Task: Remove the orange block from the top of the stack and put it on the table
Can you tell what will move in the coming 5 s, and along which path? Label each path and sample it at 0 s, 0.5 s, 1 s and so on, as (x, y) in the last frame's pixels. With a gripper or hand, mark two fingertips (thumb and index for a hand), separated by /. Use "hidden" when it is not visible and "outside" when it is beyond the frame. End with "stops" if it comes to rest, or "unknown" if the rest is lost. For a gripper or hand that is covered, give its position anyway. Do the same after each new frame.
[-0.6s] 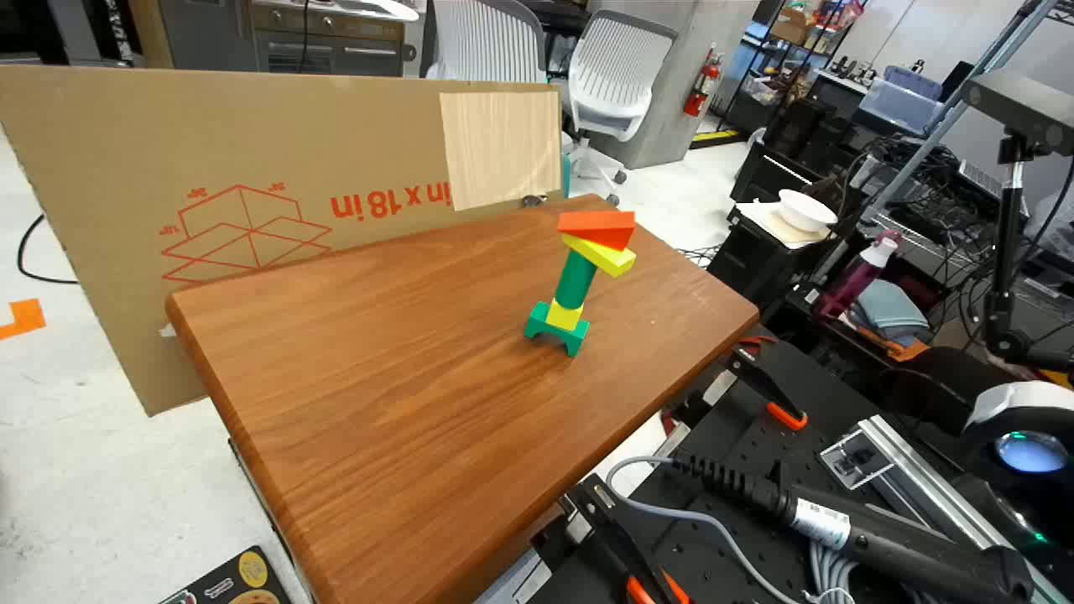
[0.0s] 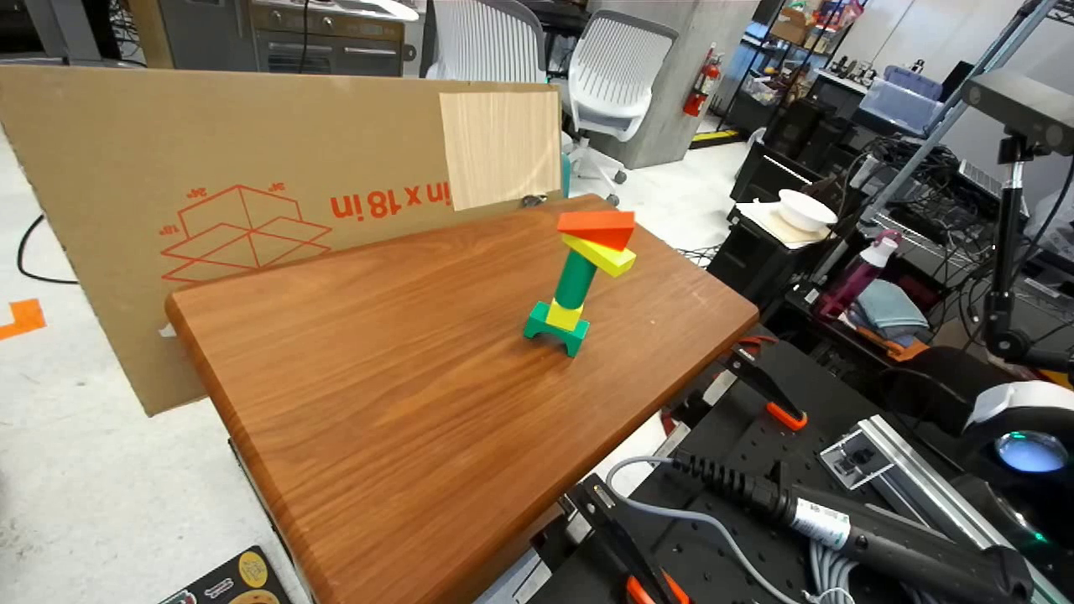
operator's hand: outside outside outside outside outside (1048, 171)/(1020, 192) (999, 194)/(972, 206) (1030, 176)/(989, 205) (1038, 194)/(1007, 215) (1044, 206)/(1008, 230) (1060, 214)/(1032, 231)
gripper: outside outside outside outside (844, 53)/(854, 81) (730, 151)/(730, 189) (664, 188)/(656, 223) (617, 190)/(604, 225) (600, 189)/(588, 225) (599, 207)/(586, 245) (610, 213)/(595, 256)

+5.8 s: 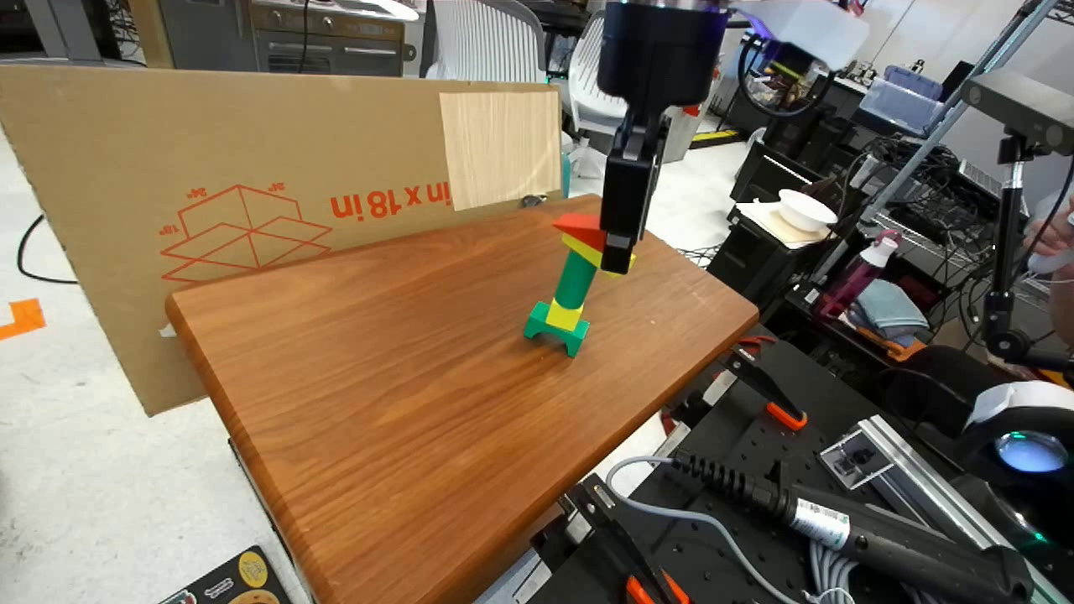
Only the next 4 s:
orange triangular block: (592, 230) (598, 218) (630, 213) (706, 241) (744, 291) (724, 282) (700, 271) (684, 277) (669, 282)
operator's hand: (1062, 213)/(1030, 230) outside outside (1029, 223)/(996, 242) (978, 227)/(946, 242) (937, 220)/(908, 233) outside outside outside
gripper: (624, 241)/(615, 268) (627, 240)/(621, 258) (651, 213)/(645, 230) (742, 258)/(736, 272) (784, 324)/(775, 332) (752, 298)/(741, 305) (710, 284)/(699, 290) (686, 295)/(673, 302) (699, 266)/(673, 286)

